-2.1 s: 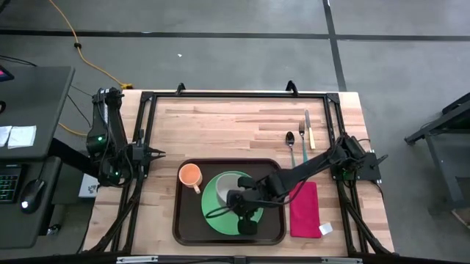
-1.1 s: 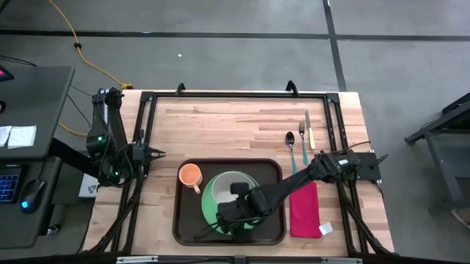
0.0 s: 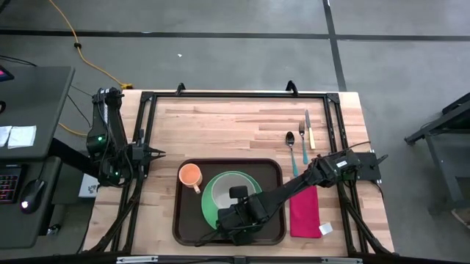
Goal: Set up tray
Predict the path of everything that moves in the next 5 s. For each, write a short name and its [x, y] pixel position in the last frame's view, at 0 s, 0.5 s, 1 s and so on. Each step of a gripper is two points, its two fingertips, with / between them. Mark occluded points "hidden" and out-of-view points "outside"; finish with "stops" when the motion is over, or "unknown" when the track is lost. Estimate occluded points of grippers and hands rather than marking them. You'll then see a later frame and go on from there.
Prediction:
robot's right gripper: [234, 216]/[234, 216] [232, 219]/[232, 219] [233, 225]/[233, 225] [233, 227]/[233, 227] [234, 229]/[234, 227] [234, 227]/[234, 222] [234, 228]/[233, 223] [231, 223]/[231, 219] [245, 203]/[245, 199] [261, 199]/[263, 194] [265, 204]/[267, 200]

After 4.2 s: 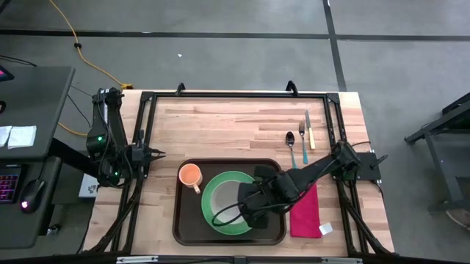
robot's right gripper: [252, 199]/[252, 194] [263, 200]/[265, 196] [265, 205]/[268, 201] [274, 203]/[277, 199] [297, 198]/[300, 195] [289, 207]/[293, 205] [292, 209]/[296, 208] [290, 213]/[294, 212] [285, 214]/[288, 213] stops

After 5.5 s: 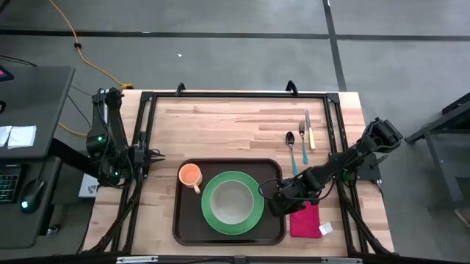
robot's right gripper: [285, 215]/[289, 214] [289, 211]/[293, 211] [298, 204]/[302, 203] [291, 207]/[295, 205] [289, 206]/[293, 205] [287, 200]/[291, 199] stops

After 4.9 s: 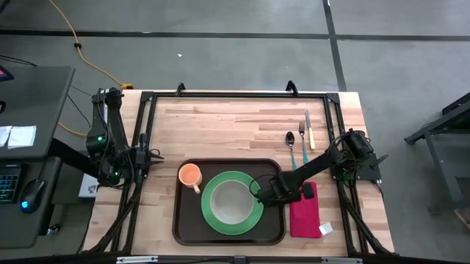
pink napkin: [305, 210] [305, 210] [305, 210] [305, 210] [306, 211] [307, 212] [305, 212] [296, 210] [287, 208] stops
robot's right gripper: [289, 201]/[292, 200] [289, 201]/[292, 200] [289, 202]/[293, 202] [289, 202]/[293, 202] [291, 203]/[294, 202] [295, 203]/[295, 203] [296, 201]/[296, 201] [291, 199]/[291, 199] [279, 195]/[279, 195] [276, 195]/[276, 195] [273, 196]/[273, 196]

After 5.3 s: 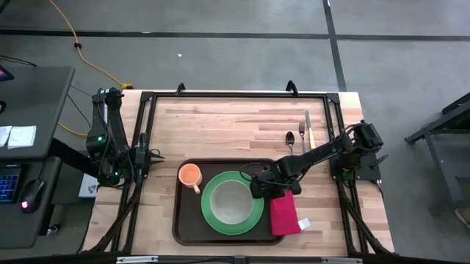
pink napkin: [284, 208] [281, 203] [279, 203] [277, 202] [272, 201] [271, 200] stops
robot's right gripper: [271, 199]/[271, 199] [268, 194]/[268, 194] [267, 194]/[267, 194] [261, 194]/[261, 194] [259, 193]/[259, 193] [258, 192]/[258, 192] [257, 192]/[257, 192] [256, 193]/[256, 193] [256, 194]/[257, 194] stops

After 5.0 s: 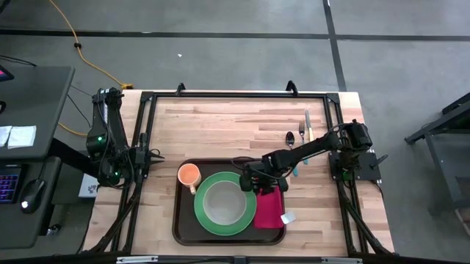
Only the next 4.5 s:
robot's right gripper: [255, 196]/[259, 196] [256, 197]/[260, 197] [256, 195]/[260, 195] [264, 185]/[268, 185] [278, 170]/[283, 171] [295, 162]/[299, 162] [298, 144]/[302, 144] [302, 132]/[306, 132] [311, 126]/[315, 125] [314, 122]/[318, 122]

